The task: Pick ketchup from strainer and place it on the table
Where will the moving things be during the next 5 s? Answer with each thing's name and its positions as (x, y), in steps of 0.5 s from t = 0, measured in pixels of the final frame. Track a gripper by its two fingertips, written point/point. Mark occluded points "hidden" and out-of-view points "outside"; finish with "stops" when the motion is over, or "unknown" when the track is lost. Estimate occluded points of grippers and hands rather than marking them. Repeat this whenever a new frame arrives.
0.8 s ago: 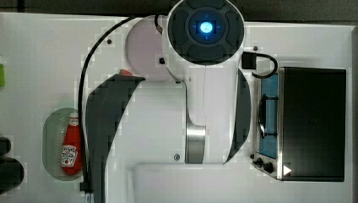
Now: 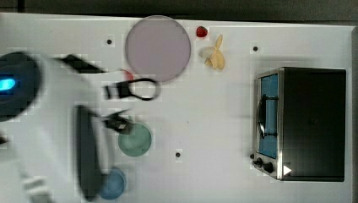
red ketchup bottle: hidden (72, 145) (72, 145) (72, 145) (72, 145) (71, 143) (69, 141) (69, 127) (68, 113) hidden hidden
gripper: (124, 123)/(92, 105) (61, 144)/(27, 139) (56, 147)/(24, 145) (75, 150)/(48, 149) (77, 152)/(52, 149) (82, 146)/(65, 144) (79, 150)/(61, 148) (68, 142)/(47, 138) (101, 103)/(79, 96) (192, 104)/(173, 96) (206, 116)/(189, 108)

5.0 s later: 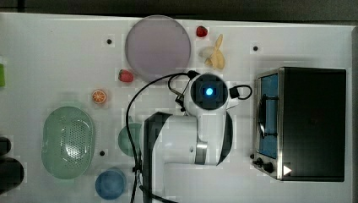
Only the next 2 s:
gripper: (207, 116)/(190, 108) (196, 122)/(179, 114) (198, 127)/(176, 117) (203, 104)/(177, 86) (202, 91)/(170, 61)

